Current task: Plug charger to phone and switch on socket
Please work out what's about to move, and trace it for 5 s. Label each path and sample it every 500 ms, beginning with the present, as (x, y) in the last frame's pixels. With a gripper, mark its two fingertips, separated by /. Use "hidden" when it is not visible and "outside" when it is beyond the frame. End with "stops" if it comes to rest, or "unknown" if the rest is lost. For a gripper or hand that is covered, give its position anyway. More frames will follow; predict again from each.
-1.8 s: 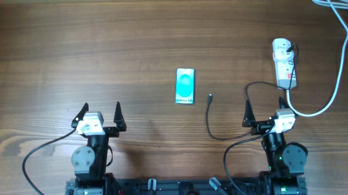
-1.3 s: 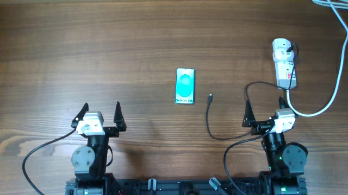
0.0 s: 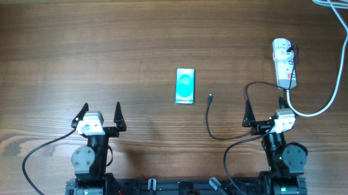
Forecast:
robot's left gripper: (88, 104)/(118, 103) (88, 104)/(118, 103) (88, 104)/(118, 103) (109, 101)/(136, 108) (104, 95)/(133, 106) (83, 87)/(117, 92) (98, 72)/(128, 75) (123, 74)/(155, 77) (130, 80)/(162, 78) (146, 81)/(175, 77) (161, 83)/(189, 80)

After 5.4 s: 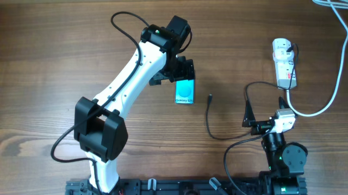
robot's left gripper: (162, 83)/(189, 79) (163, 90)/(190, 87) (168, 90)/(195, 87) (172, 88)/(198, 84) (176, 87)/(201, 84) (175, 81)/(200, 81) (173, 86)/(198, 87) (173, 83)/(197, 82) (173, 84)/(196, 86) (175, 85)/(195, 86) (177, 87)/(193, 88)

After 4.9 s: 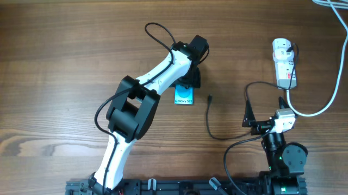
phone with turquoise screen: (184, 87) (187, 77) (185, 54) (179, 49) (175, 47) (172, 45) stops
robot's left gripper: (176, 86)/(193, 87) (186, 79)/(202, 72) (179, 57)/(182, 38) (171, 51)/(172, 30) stops

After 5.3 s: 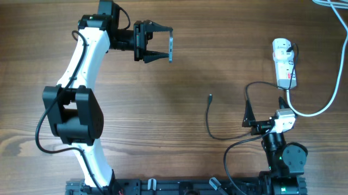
robot's left gripper: (170, 53)/(171, 32) (170, 53)/(171, 32) (170, 53)/(171, 32) (172, 54)/(173, 33) (172, 55)/(173, 34) (172, 54)/(173, 33) (172, 54)/(173, 33) (171, 60)/(174, 29) (172, 54)/(173, 32) (175, 51)/(176, 37) (175, 49)/(176, 40)
robot's right gripper: (248, 101)/(279, 98) (239, 105)/(254, 101) (230, 92)/(247, 95) (160, 64)/(195, 60) (159, 45)/(183, 45) (165, 45)/(180, 44) (170, 43)/(174, 43) (189, 39)/(190, 39) (185, 45)/(186, 46) (182, 47)/(182, 48) (180, 47)/(180, 48)

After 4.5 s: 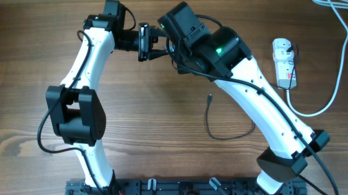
phone with turquoise screen: (173, 48) (174, 48) (178, 49) (183, 60) (165, 71) (152, 74) (142, 75) (139, 75) (138, 75) (143, 71) (156, 62)
robot's left gripper: (175, 51)/(176, 37) (175, 49)/(176, 40) (175, 47)/(175, 47) (179, 57)/(179, 57) (173, 72)/(173, 72) (140, 72)/(141, 72) (140, 73)/(140, 72) (137, 72)/(138, 72) (137, 72)/(138, 72) (137, 73)/(138, 72) (152, 64)/(152, 64)
robot's right gripper: (182, 47)/(182, 48) (180, 47)/(180, 48) (182, 26)/(199, 55) (283, 44)/(316, 61) (237, 71)/(262, 78) (209, 95)/(222, 99) (204, 102)/(215, 104) (208, 103)/(214, 105) (209, 103)/(213, 104) (210, 104)/(211, 104) (209, 100)/(210, 100)

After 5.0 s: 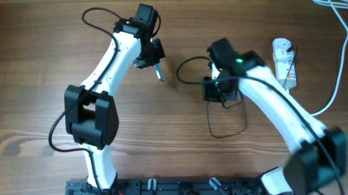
phone with turquoise screen: (156, 62) (184, 51) (213, 41) (214, 45) (213, 45) (212, 45) (212, 45) (211, 46) (211, 47) (211, 46) (208, 45)
black charger cable plug: hidden hidden (212, 87) (211, 82) (212, 79) (210, 80) (209, 80) (209, 80) (209, 80) (209, 79) (207, 77)
robot's left gripper: (152, 64)/(152, 64) (206, 36)/(206, 36) (213, 43)/(213, 43) (214, 46)/(214, 46) (213, 47)/(213, 47) (213, 47)/(213, 47) (211, 47)/(212, 47) stops
robot's right gripper: (209, 100)/(210, 100) (216, 108)/(216, 108) (212, 97)/(212, 97) (211, 91)/(211, 91) (211, 88)/(212, 88) (210, 89)/(210, 89) (210, 89)/(210, 89) (209, 89)/(209, 89) (209, 89)/(209, 89) (209, 88)/(209, 88) (208, 86)/(209, 86)

